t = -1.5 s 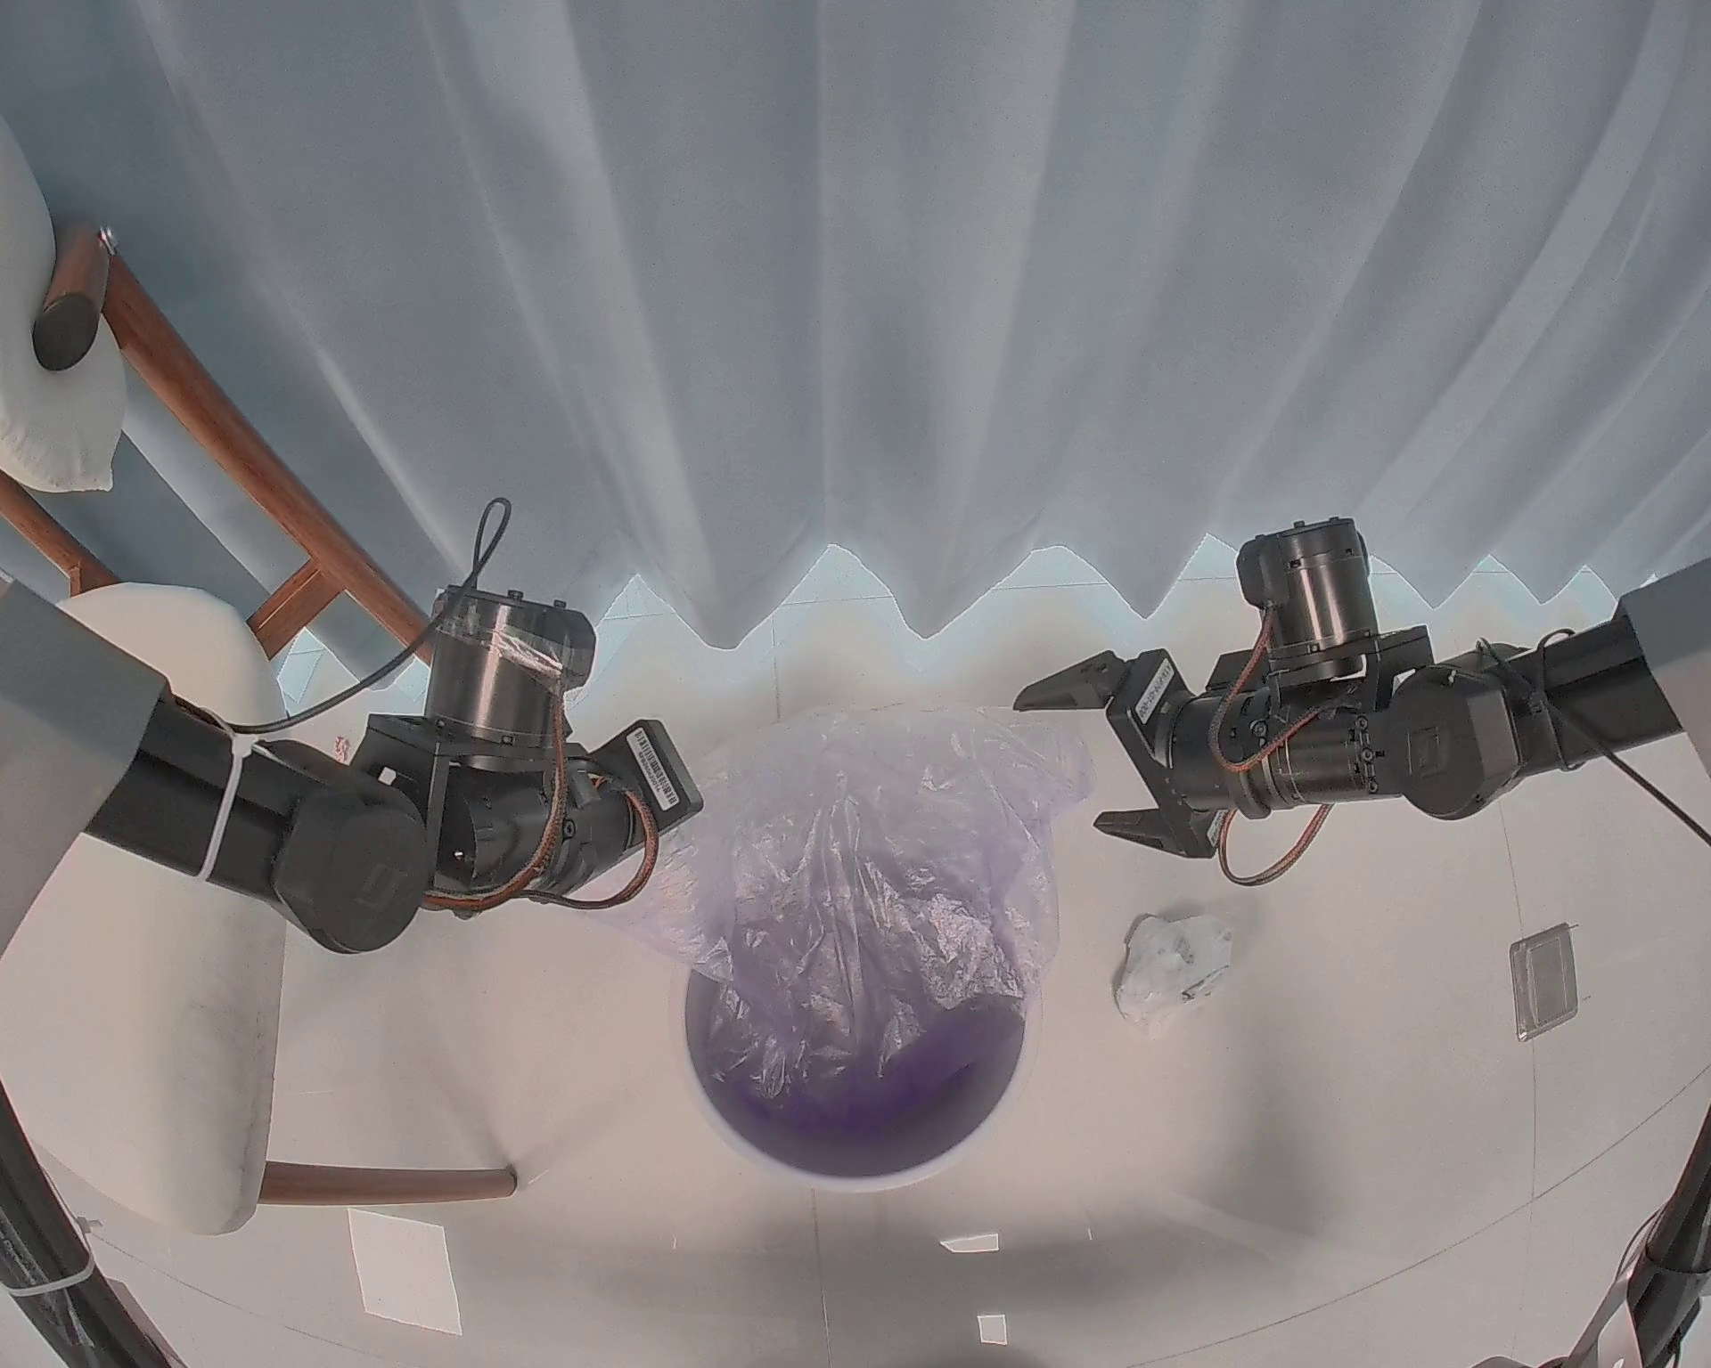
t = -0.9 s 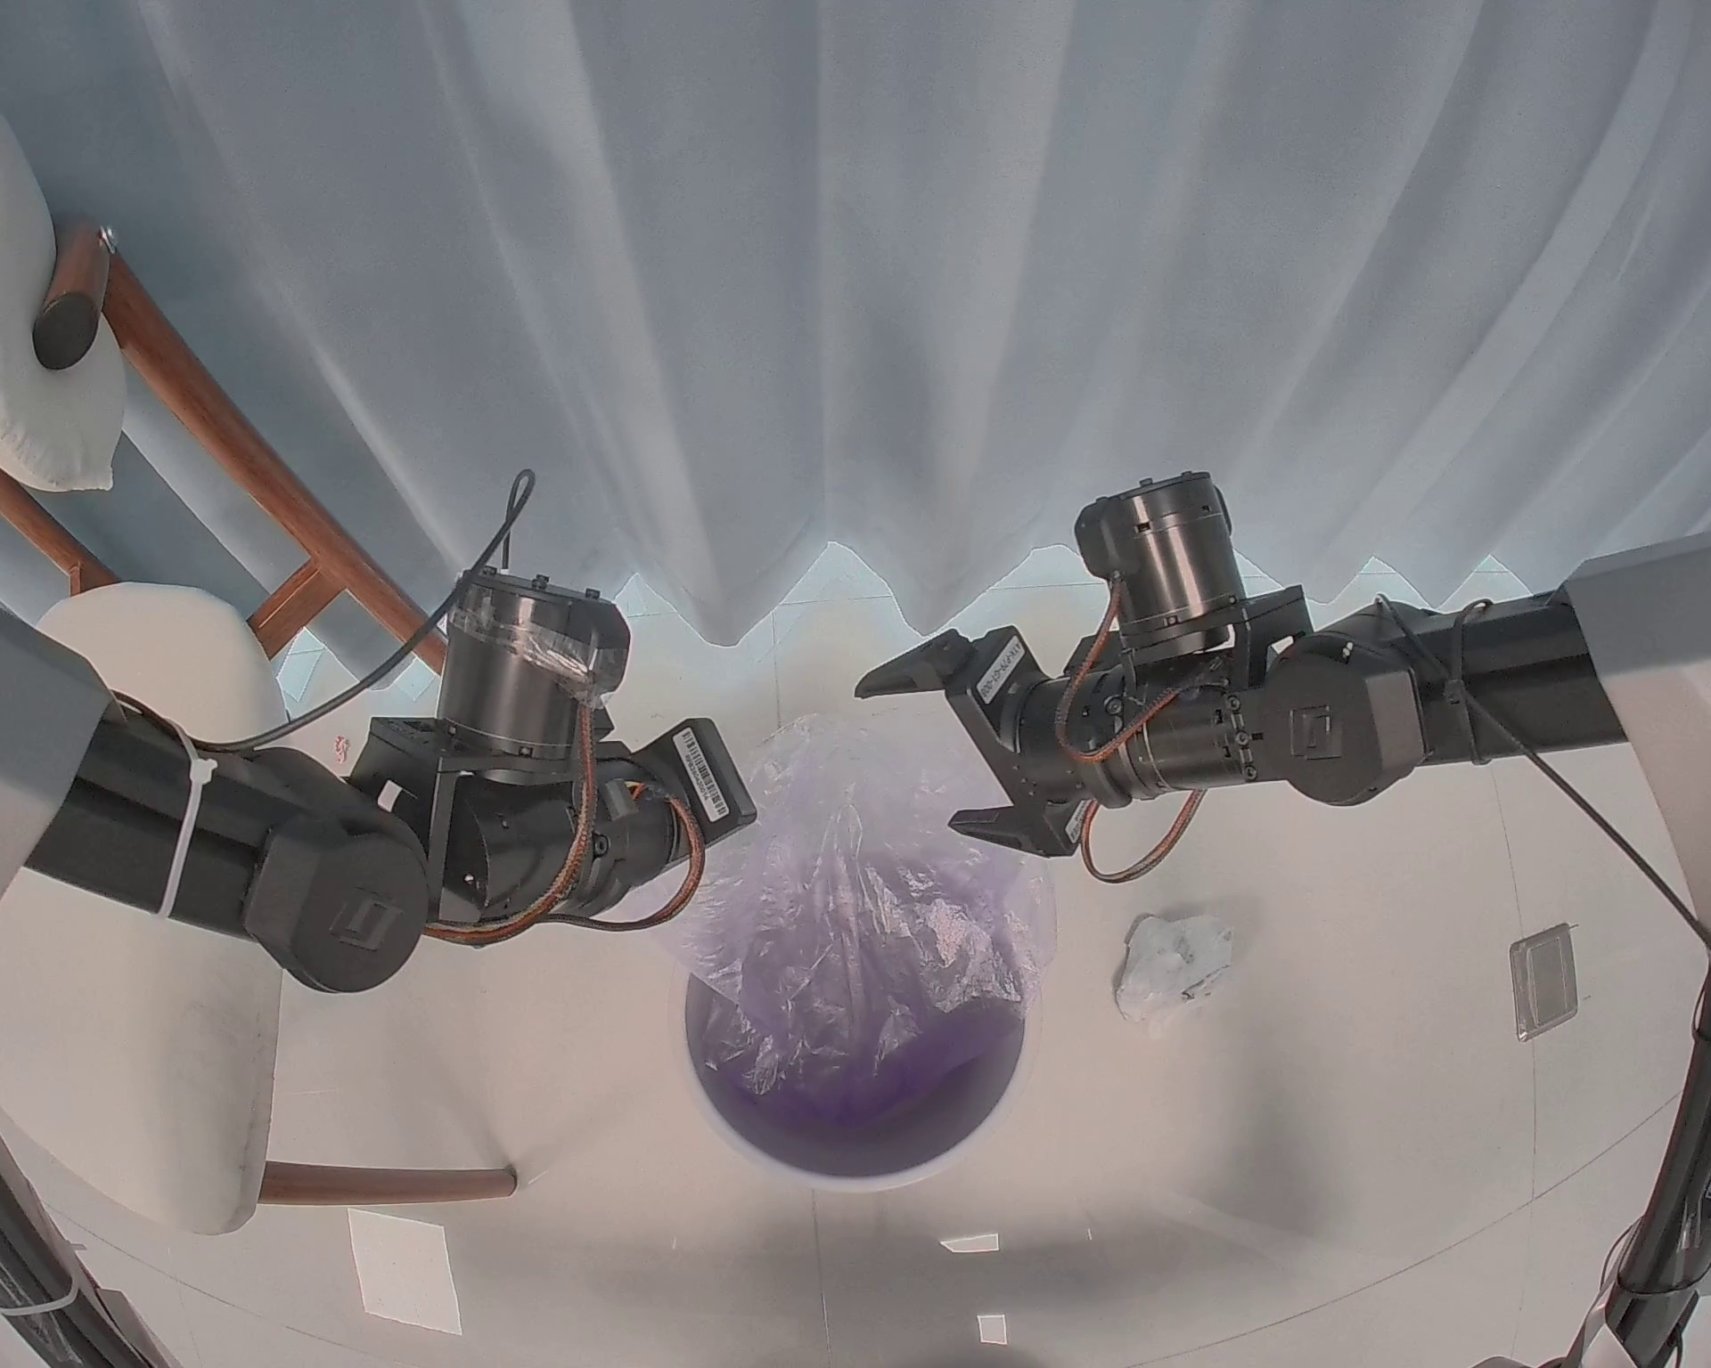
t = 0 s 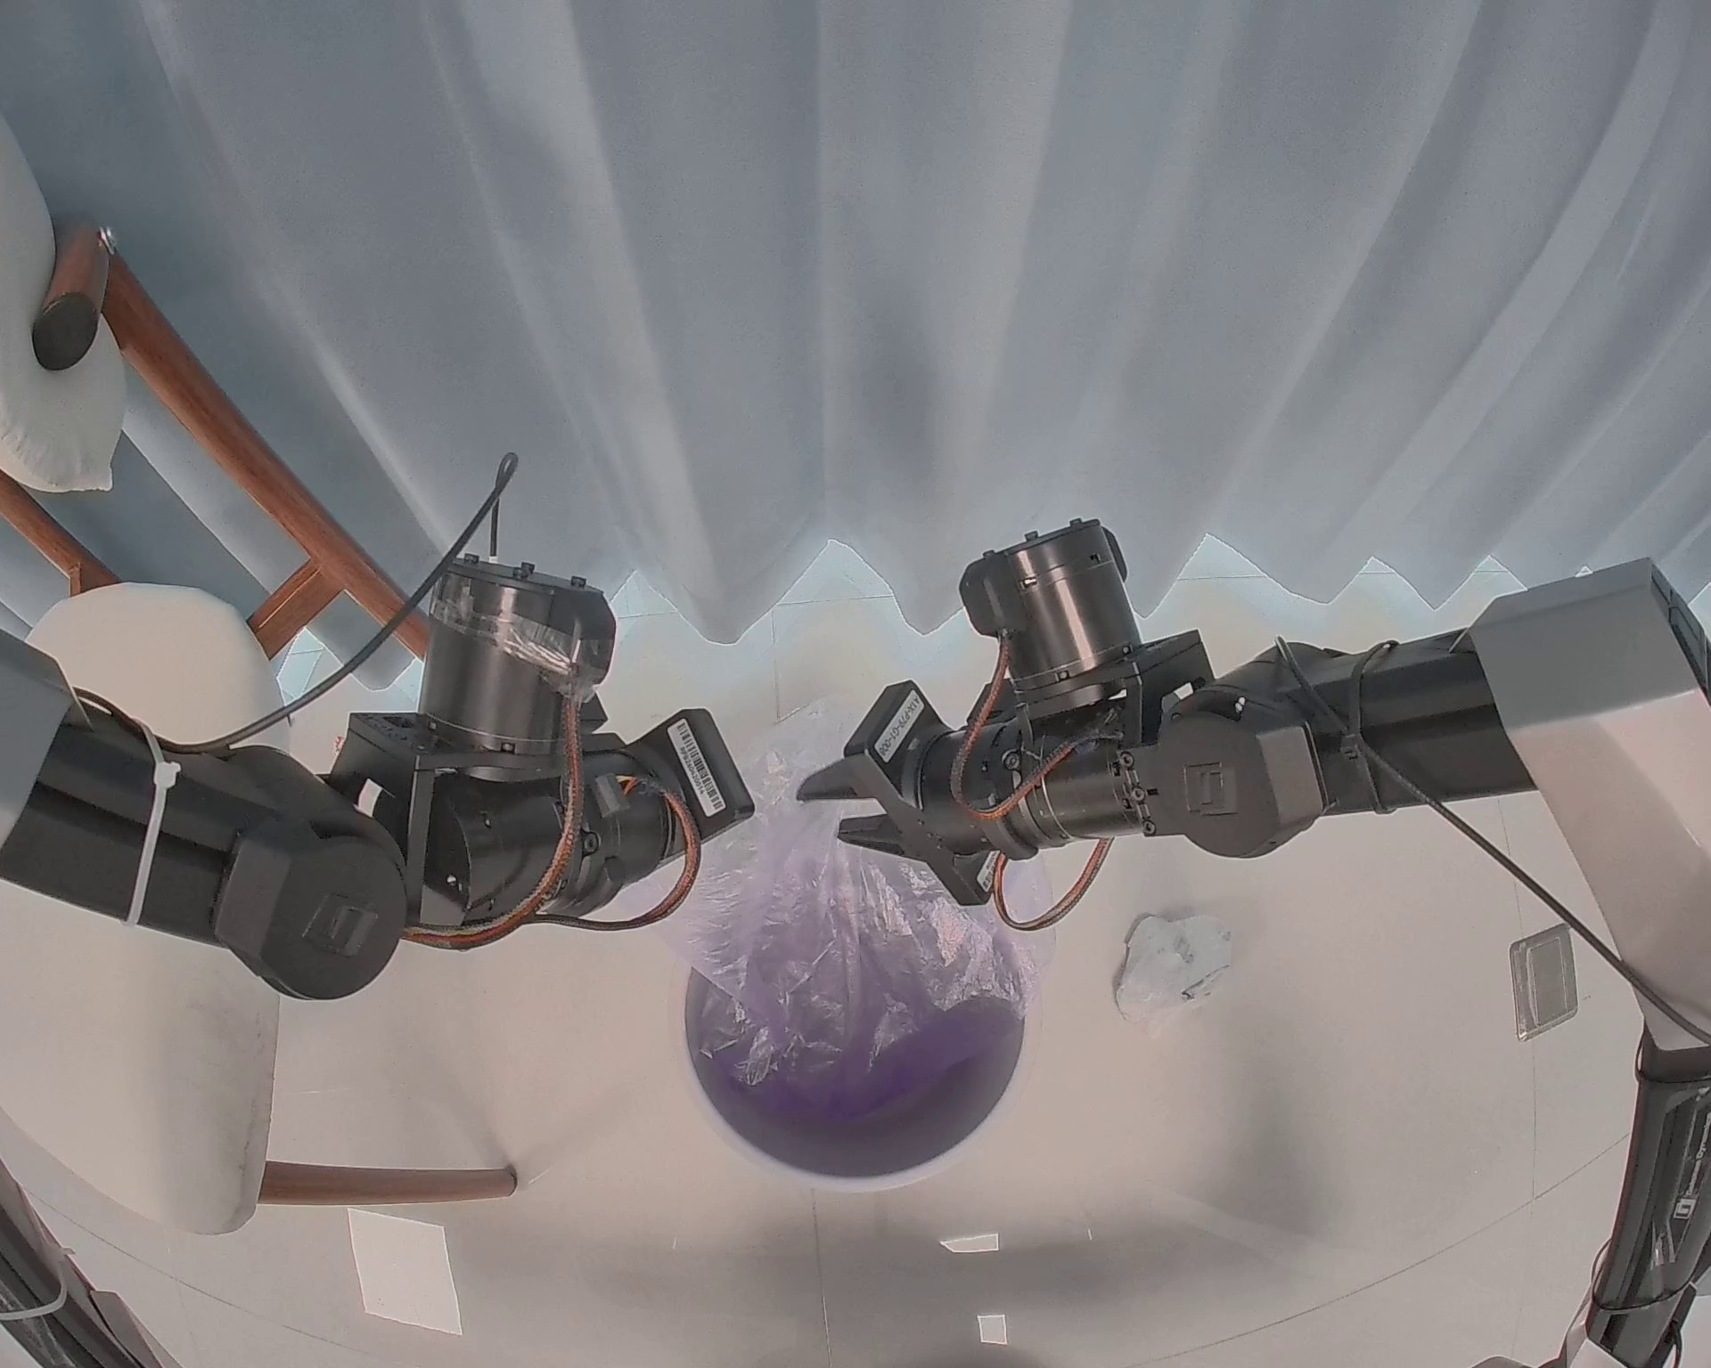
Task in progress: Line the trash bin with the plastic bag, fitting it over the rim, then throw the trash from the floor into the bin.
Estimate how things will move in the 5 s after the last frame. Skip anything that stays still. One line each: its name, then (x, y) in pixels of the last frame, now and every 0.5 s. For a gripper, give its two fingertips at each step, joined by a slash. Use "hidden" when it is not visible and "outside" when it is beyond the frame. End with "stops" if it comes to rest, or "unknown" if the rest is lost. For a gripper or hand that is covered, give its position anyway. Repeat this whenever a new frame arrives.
purple plastic bag: (850, 916) (853, 899) (855, 882) (860, 872) (869, 867) (872, 871) (855, 879) (861, 887) (863, 883) (865, 879) (871, 895)
robot's left gripper: (729, 797)/(736, 793) (701, 805)/(708, 801) (624, 864)/(631, 860) (566, 999)/(573, 997) (562, 1067)/(570, 1065) (581, 953)/(587, 950) (588, 1000)/(595, 997) (538, 889)/(624, 839) (565, 863)/(688, 812) (594, 861)/(679, 831) (632, 909)/(638, 907)
robot's right gripper: (809, 801)/(842, 839) (908, 831)/(914, 838) (1048, 886)/(1054, 892) (1121, 809)/(1127, 815) (1150, 832)/(1156, 836) (1126, 823)/(1131, 828) (1099, 866)/(1105, 870) (1107, 889)/(1113, 894) (1100, 877)/(1106, 881) (1099, 863)/(1105, 868) (1130, 852)/(1135, 857)

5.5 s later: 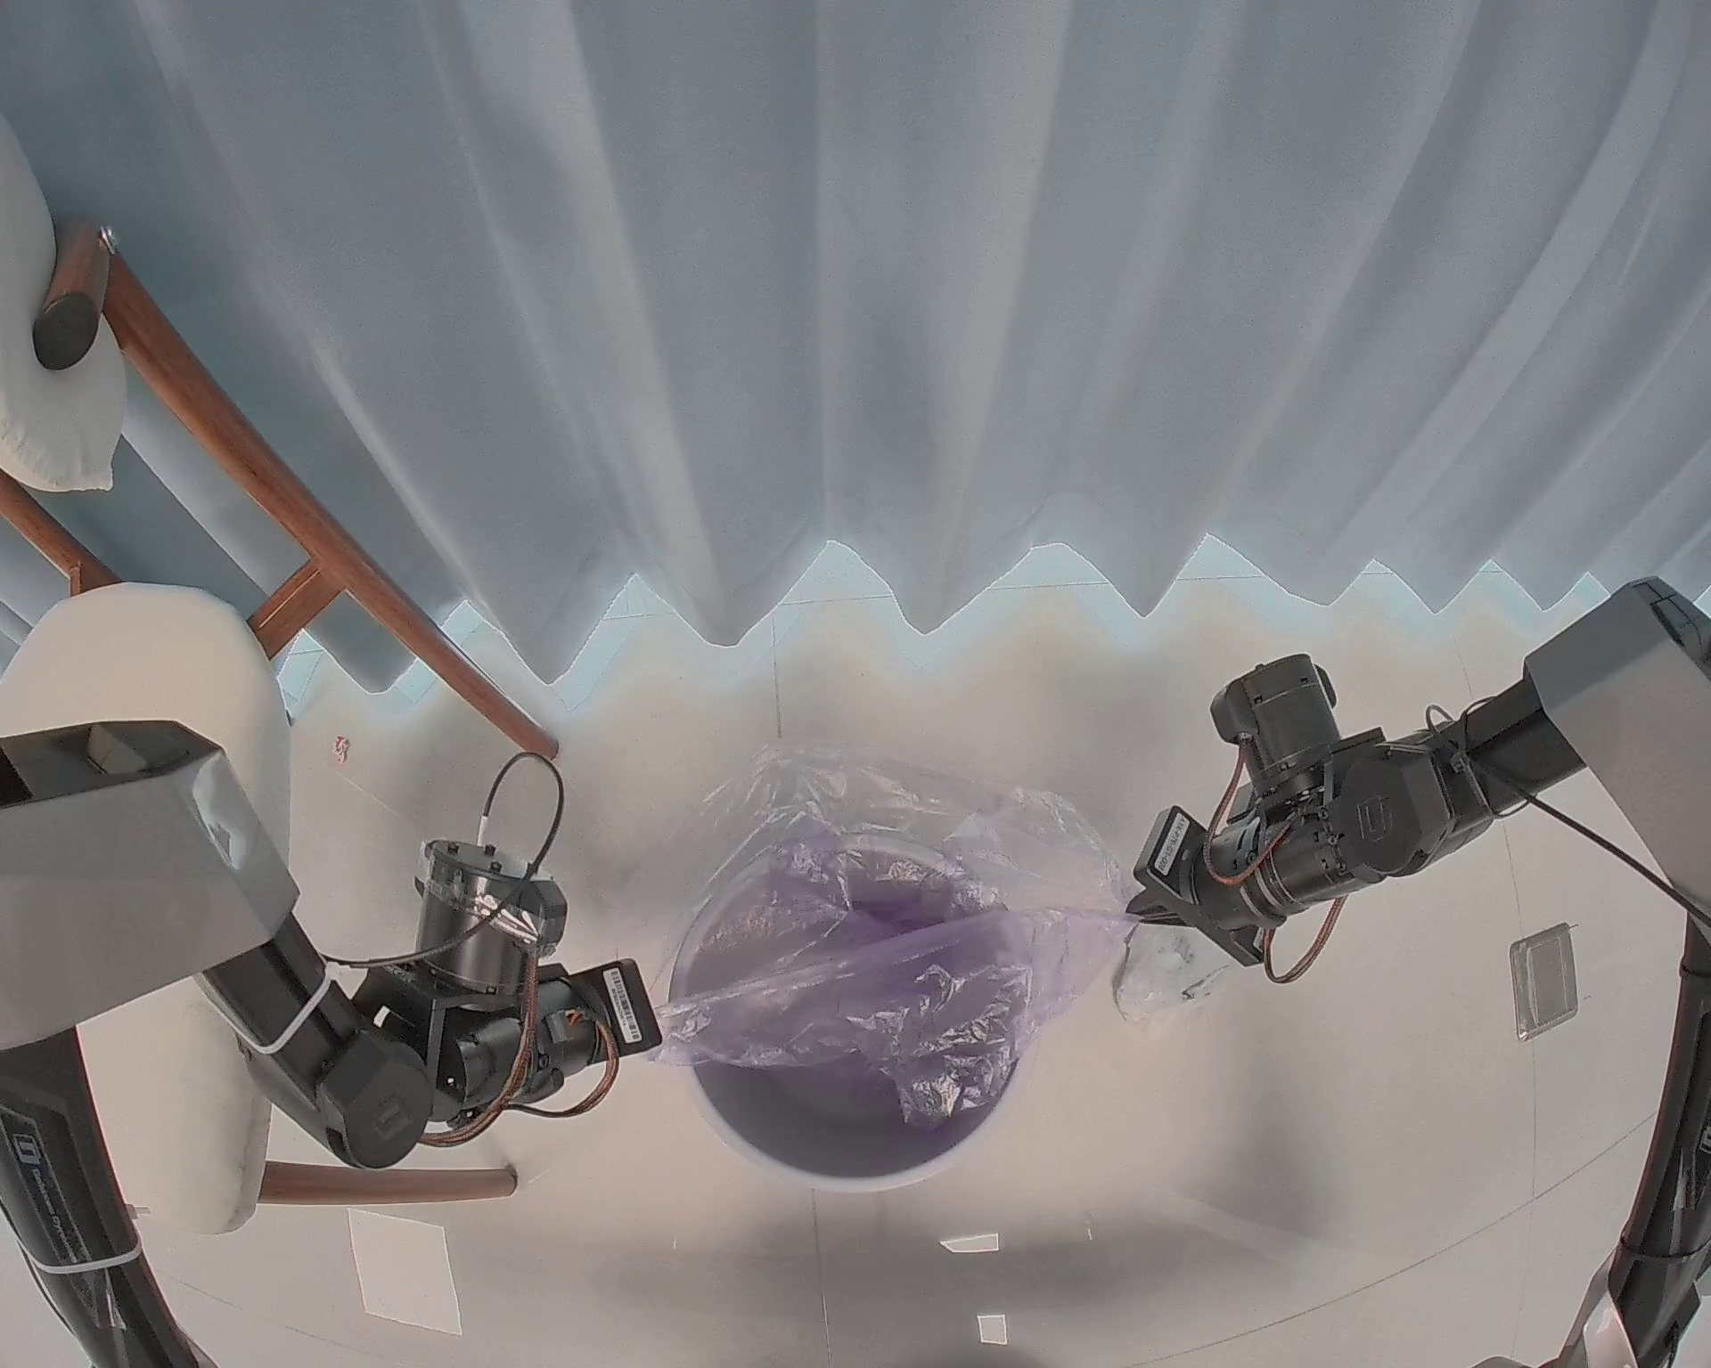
purple plastic bag: (882, 940) (866, 978) (862, 984) (864, 984) (866, 983) (862, 983) (854, 983) (851, 983) (841, 959) (830, 928) (818, 898)
round trash bin: (853, 1010) (853, 1010) (853, 1010) (853, 1010) (853, 1010) (853, 1010) (853, 1010) (853, 1010) (852, 983) (851, 950) (850, 916)
robot's left gripper: (635, 1003)/(641, 1001) (625, 1075)/(631, 1073) (639, 1079)/(648, 1078) (565, 1109)/(684, 1094) (545, 1017)/(643, 979) (512, 1093)/(627, 1054) (511, 1090)/(650, 1095) (499, 1101)/(634, 1108) (489, 1121)/(611, 1131) (464, 1122)/(582, 1135) (458, 1114)/(576, 1130)
robot's right gripper: (1135, 917)/(1140, 921) (1127, 973)/(1133, 977) (1123, 998)/(1129, 1002) (1101, 951)/(1195, 1019) (1107, 868)/(1185, 989) (960, 829)/(1050, 976) (876, 992)/(978, 1098) (937, 1056)/(943, 1062) (939, 1078)/(946, 1085) (877, 916)/(979, 1035) (906, 884)/(966, 963)

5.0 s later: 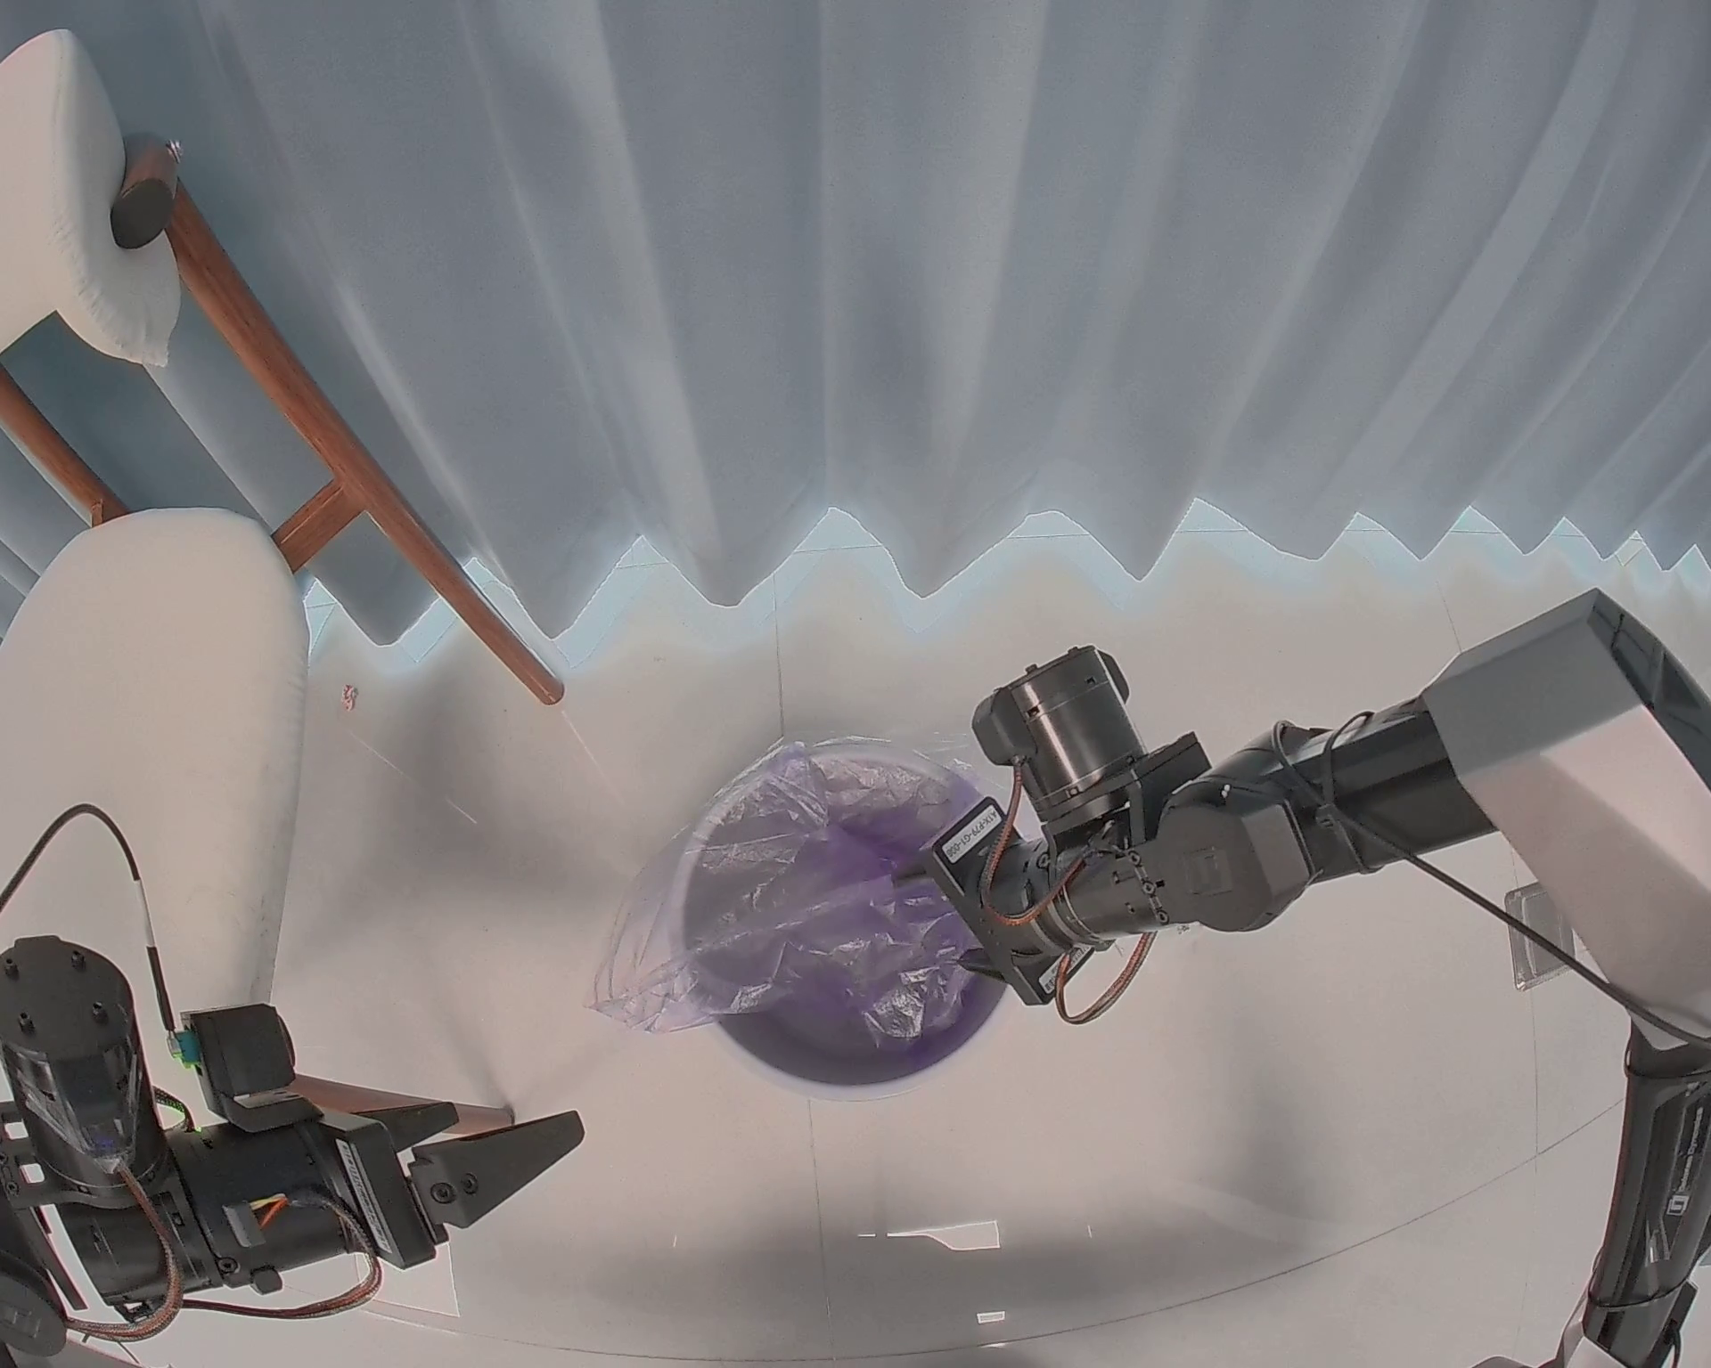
purple plastic bag: (818, 898) (813, 903) (821, 921) (855, 941) stops
robot's left gripper: (458, 1114)/(576, 1130) (456, 1109)/(577, 1132) (463, 1113)/(588, 1143) (474, 1121)/(603, 1155) (479, 1119)/(608, 1152) (563, 1112)/(703, 1127) (681, 1110)/(815, 1043) (686, 1060)/(801, 969) (722, 1054)/(728, 1050) (709, 1082)/(715, 1078) (699, 1088)/(706, 1084)
robot's right gripper: (906, 884)/(966, 963) (914, 1011)/(920, 1017) (936, 1109)/(943, 1114) (994, 1164)/(1002, 1167) (932, 1169)/(1027, 1202) (965, 1122)/(1082, 1179) (1081, 1058)/(1166, 1129) (1112, 1072)/(1195, 1141) (1109, 1084)/(1195, 1149) (1026, 991)/(1131, 1032) (1067, 943)/(1096, 957)

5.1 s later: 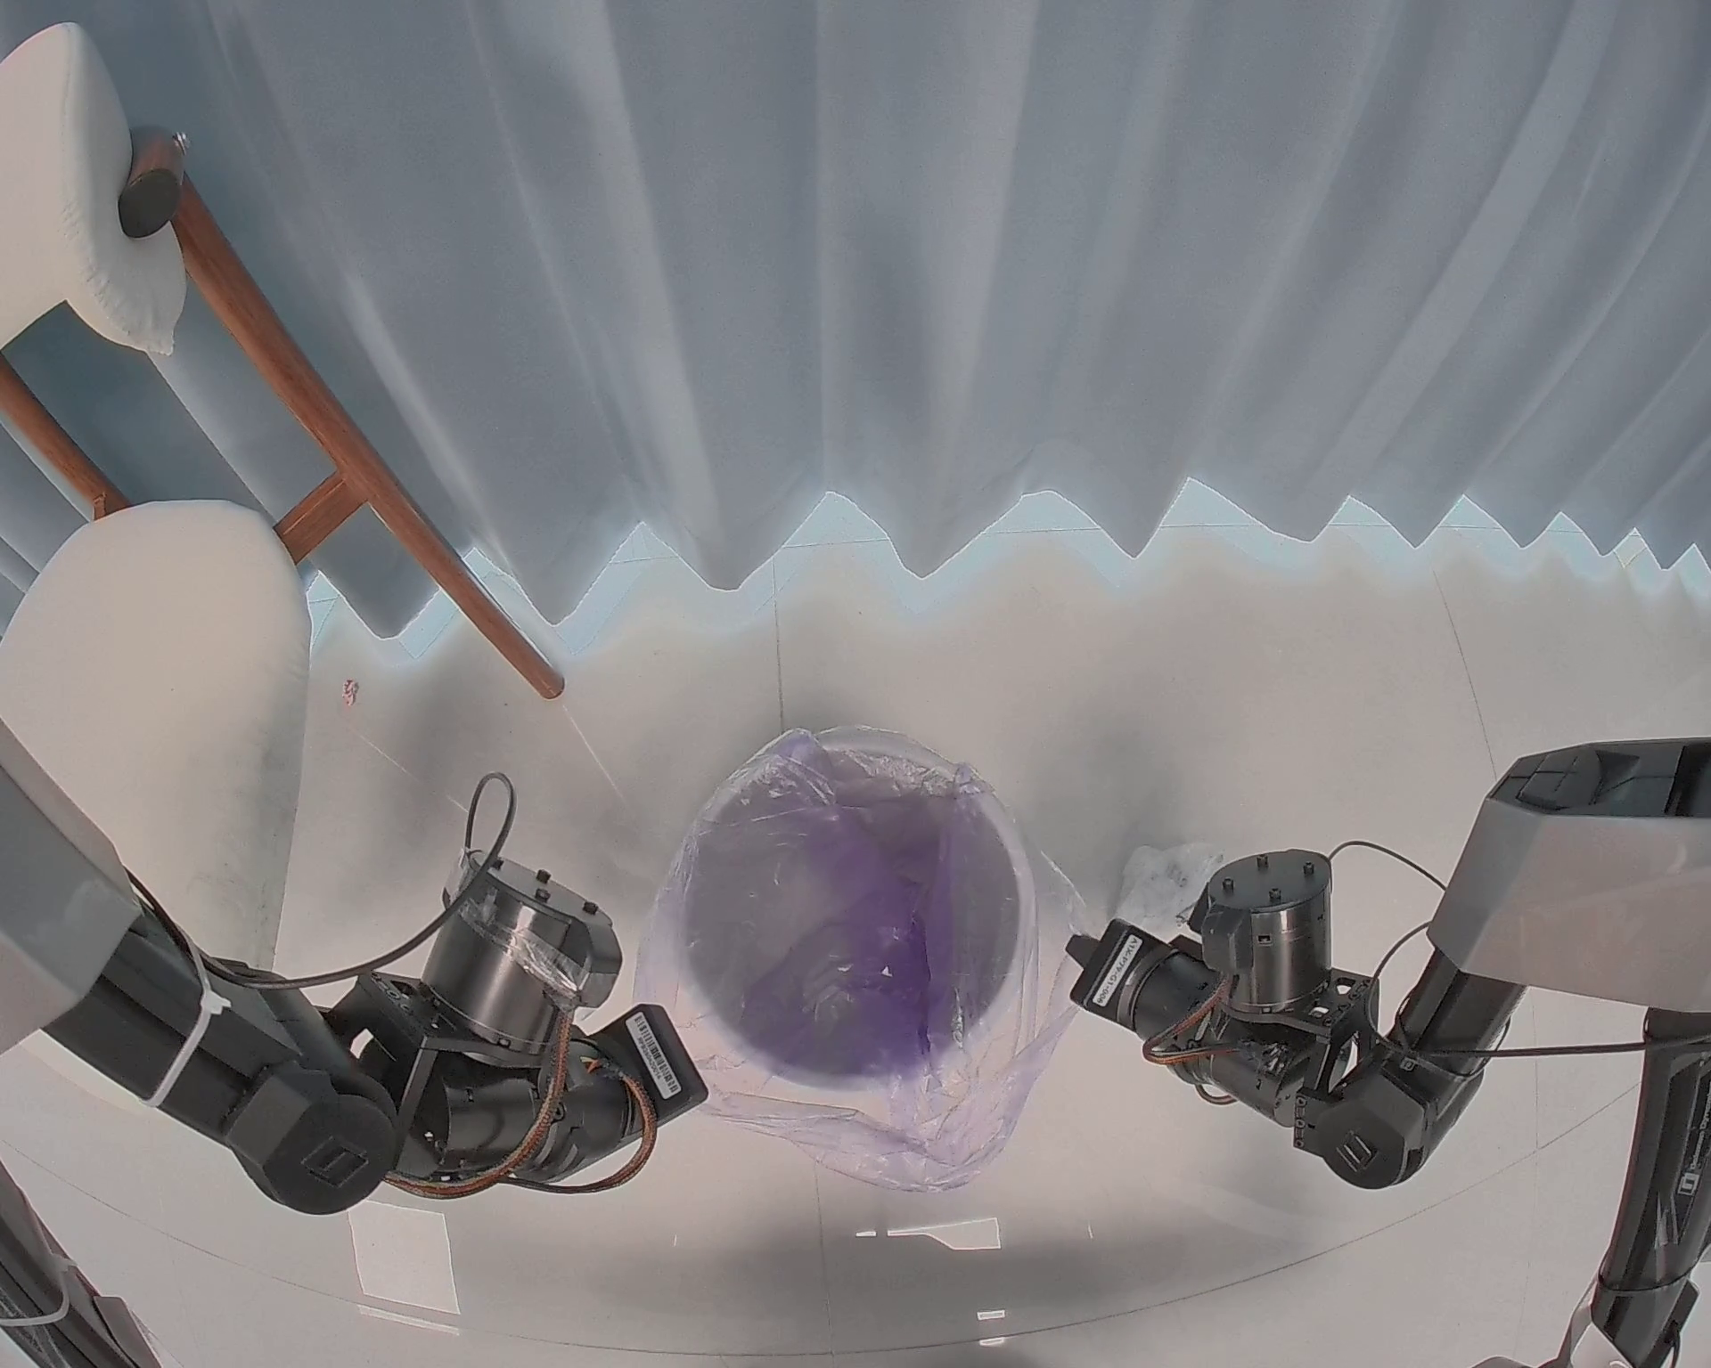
purple plastic bag: (855, 951) (858, 958) (862, 959) (864, 956) (863, 933) (860, 899) (857, 904) stops
robot's left gripper: (685, 1094)/(692, 1091) (642, 1139)/(648, 1136) (639, 1162)/(646, 1160) (642, 1170)/(649, 1168) (648, 1110)/(654, 1109) (637, 1092)/(643, 1090) (614, 1106)/(658, 1093) (541, 1113)/(670, 1077) (408, 1039)/(531, 983) (287, 877)/(366, 805) (248, 818)/(295, 745)
robot's right gripper: (1077, 947)/(1085, 951) (1102, 944)/(1107, 947) (1102, 983)/(1108, 985) (1095, 1011)/(1100, 1013) (1097, 980)/(1102, 982) (1095, 952)/(1100, 955) (1079, 955)/(1089, 960) (1088, 945)/(1174, 1003) (1188, 893)/(1265, 971) (1303, 838)/(1383, 887) (1325, 829)/(1401, 876)

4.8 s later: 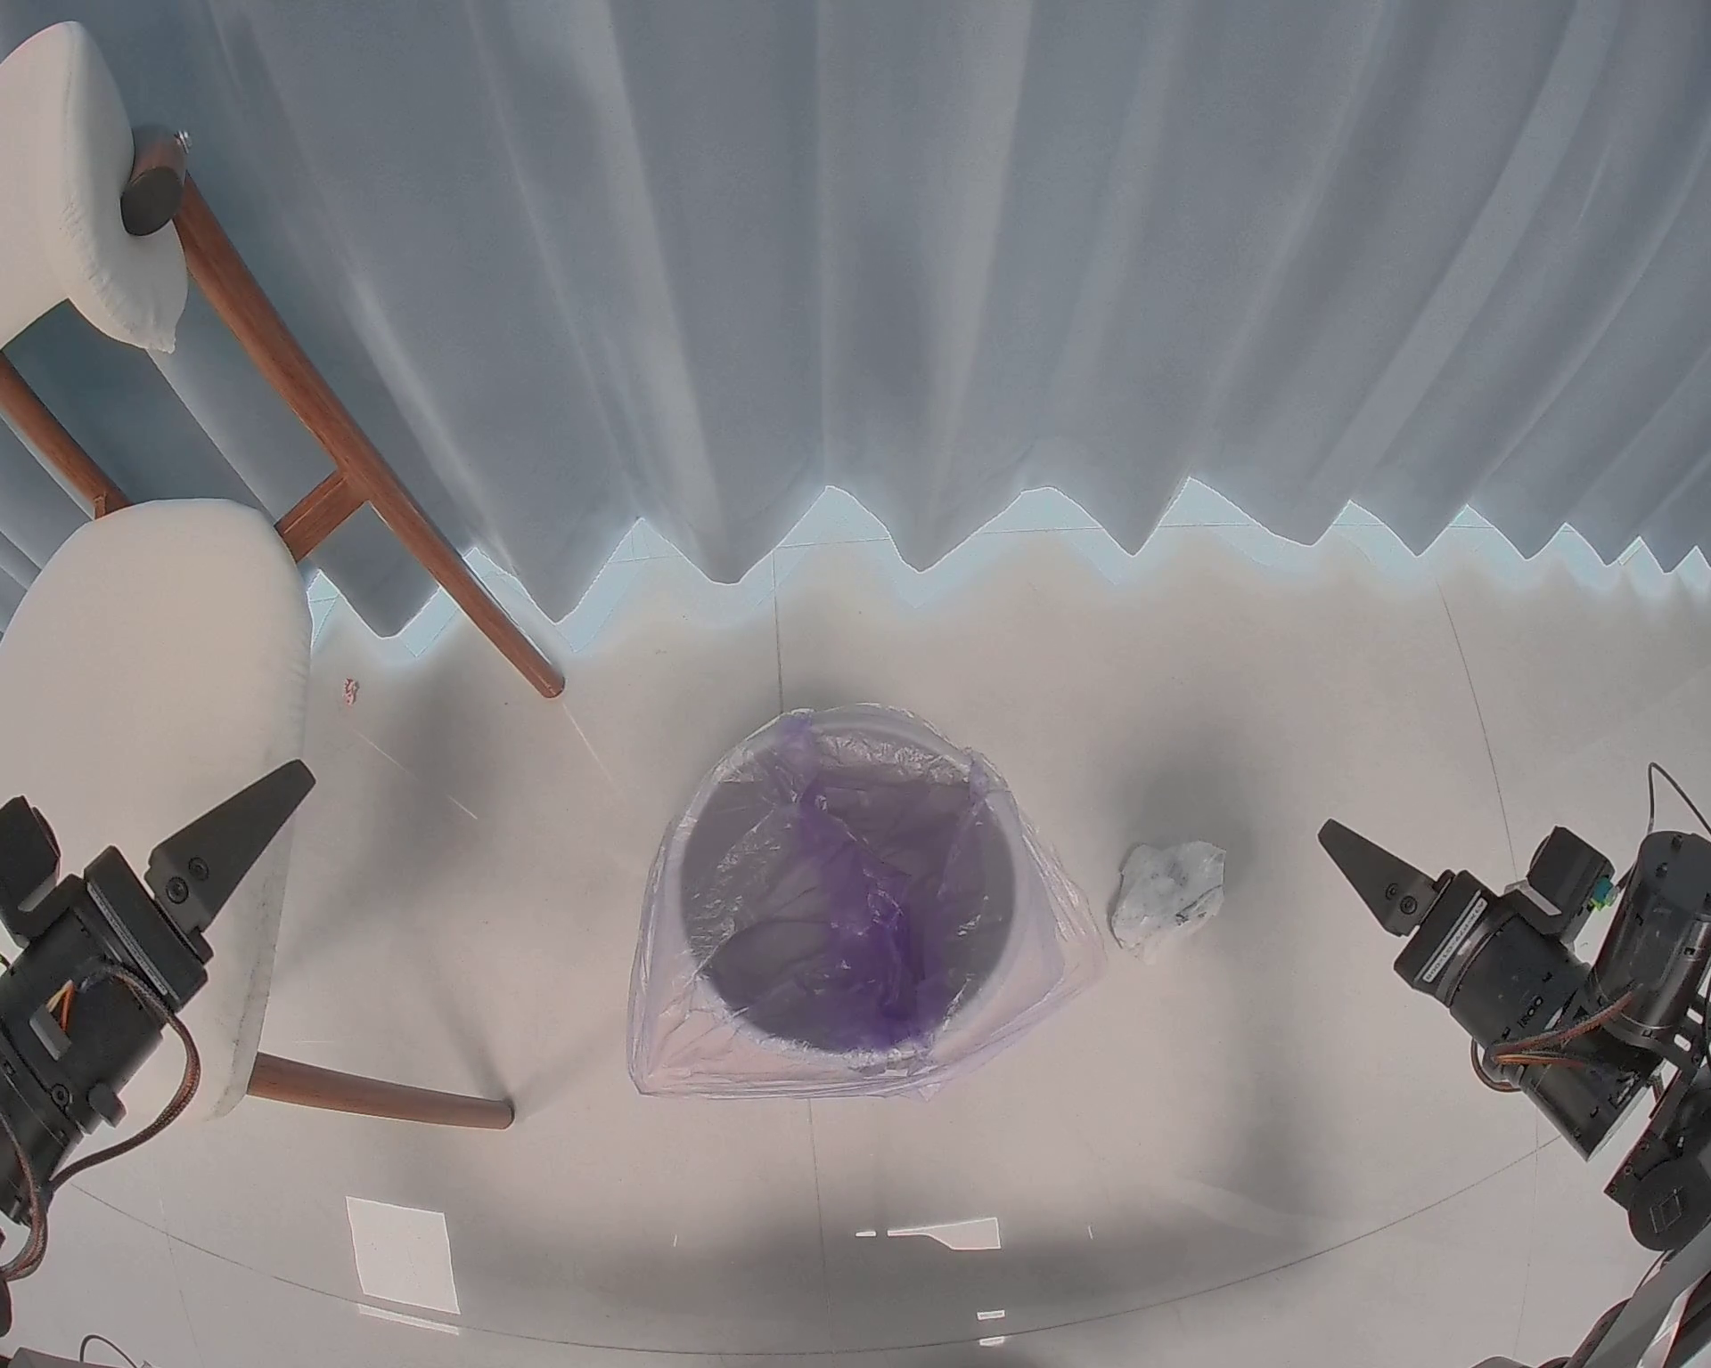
purple plastic bag: (853, 911) (853, 911) (853, 911) (853, 911) (853, 911) (845, 940) (880, 932) (909, 965) (922, 962) (920, 953) (917, 945)
round trash bin: (847, 887) (847, 887) (847, 887) (847, 887) (847, 887) (845, 914) (880, 903) (928, 927) stops
robot's left gripper: (248, 852)/(304, 781) (253, 756)/(305, 671) (269, 776)/(377, 767) (230, 837)/(336, 833) (211, 858)/(316, 856) (223, 867)/(324, 881) (336, 937)/(413, 956) (468, 989)/(543, 976) (535, 967)/(621, 949) (583, 937)/(675, 924) (645, 916)/(650, 915)
robot's right gripper: (1331, 839)/(1408, 886) (1260, 796)/(1347, 851) (1061, 872)/(1185, 896) (979, 903)/(1105, 920) (945, 905)/(1068, 921) (998, 920)/(1015, 922) (1040, 912)/(1057, 915) (1106, 938)/(1122, 940) (1135, 932)/(1150, 935) stops

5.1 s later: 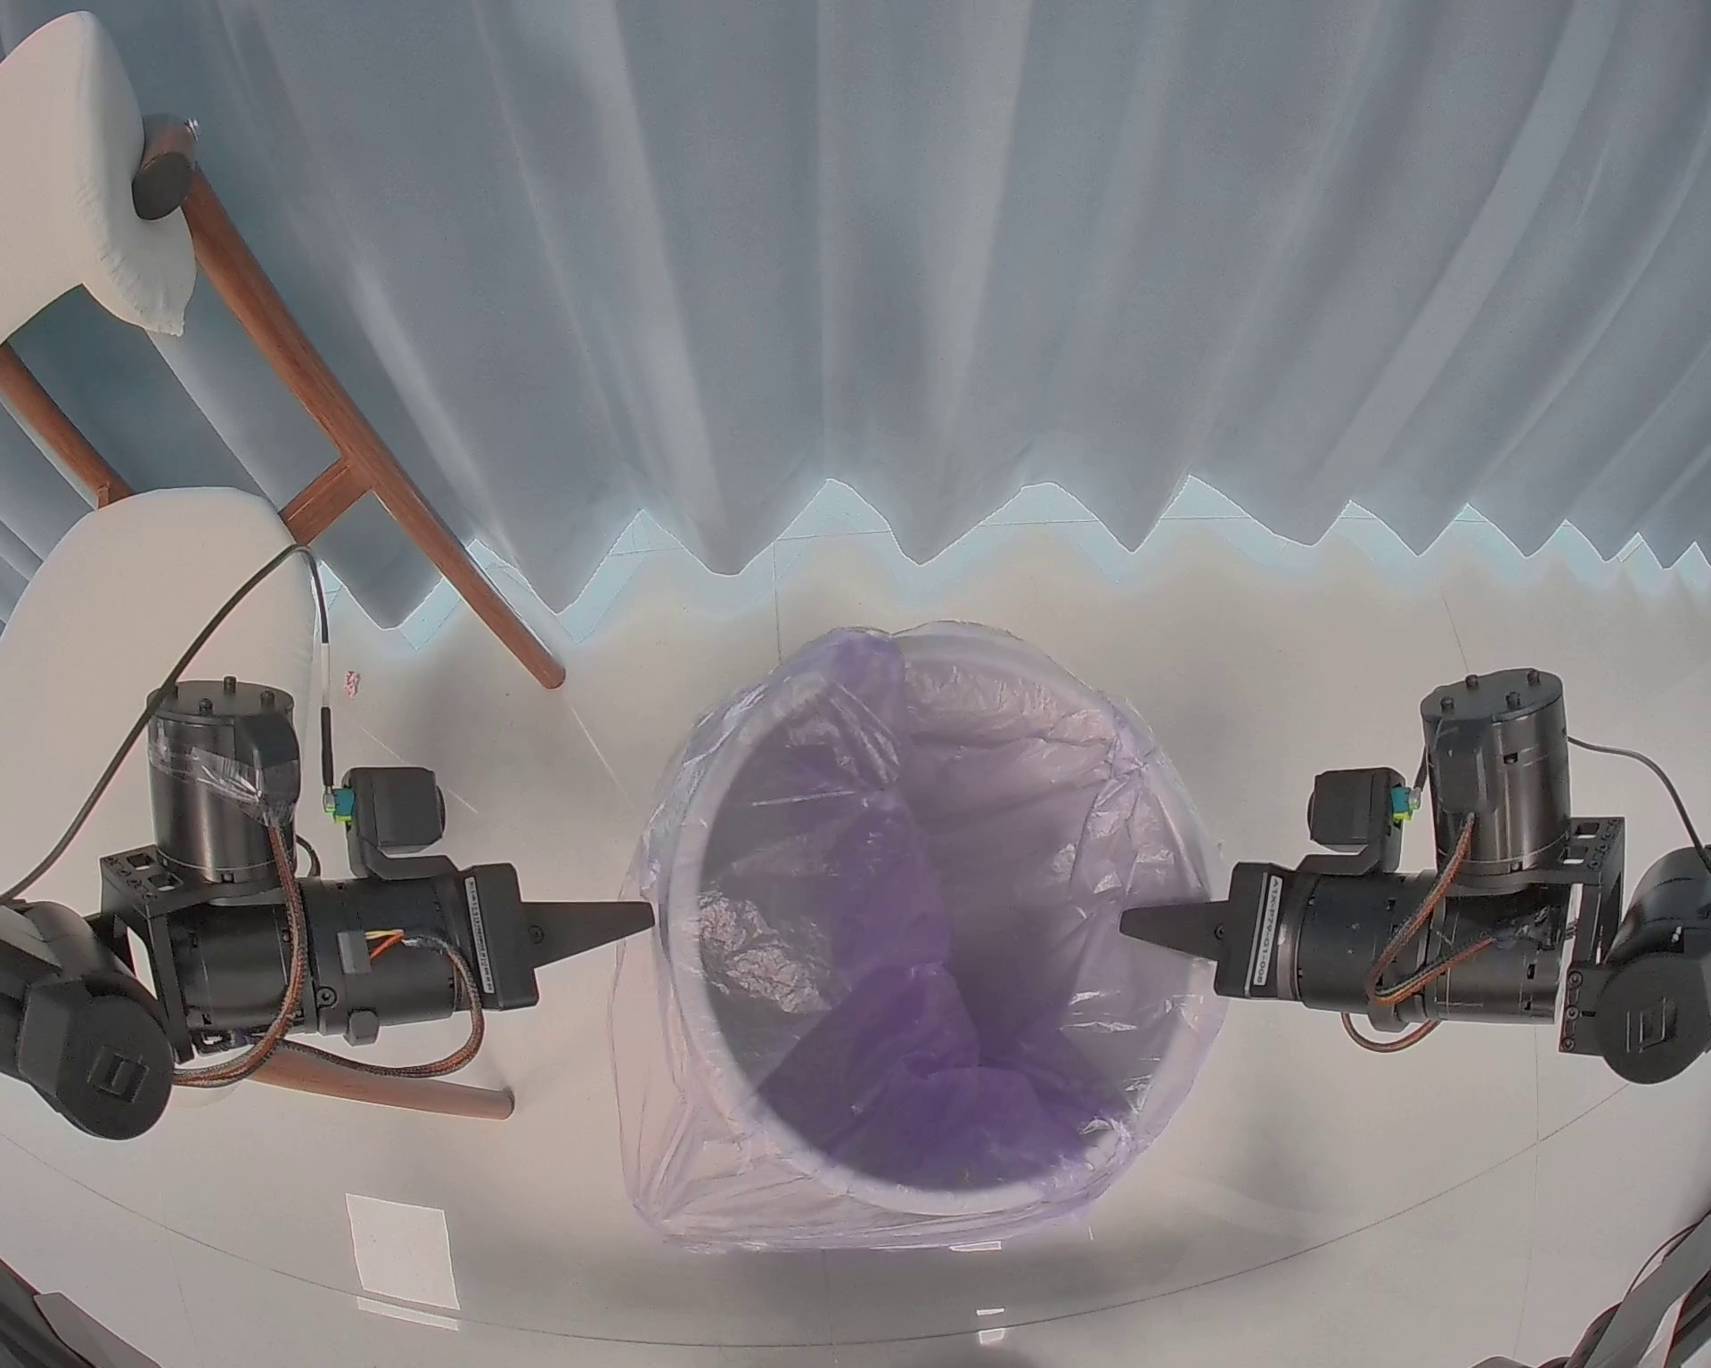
purple plastic bag: (917, 943) (915, 923) (919, 915) (967, 918) (1018, 909) (978, 920) (912, 913) (913, 920) stops
round trash bin: (933, 922) (940, 895) (952, 881) (999, 883) (1029, 882) (981, 892) (914, 883) (910, 890) (906, 897) stops
robot's left gripper: (644, 918)/(649, 918) (606, 925)/(611, 923) (604, 939)/(609, 938) (551, 991)/(652, 982) (534, 953)/(646, 940) (634, 939)/(776, 941) (635, 938)/(778, 938) (630, 930)/(774, 929) (612, 940)/(756, 941) (593, 917)/(735, 915) (475, 849)/(599, 825)
robot's right gripper: (1133, 928)/(1147, 930) (1135, 908)/(1149, 911) (1145, 896)/(1158, 901) (1173, 907)/(1186, 911) (1202, 905)/(1218, 908) (1147, 905)/(1163, 908) (1047, 910)/(1062, 916) (982, 901)/(1095, 939) (1064, 852)/(1167, 906) (1142, 864)/(1228, 924) (1100, 931)/(1188, 973)

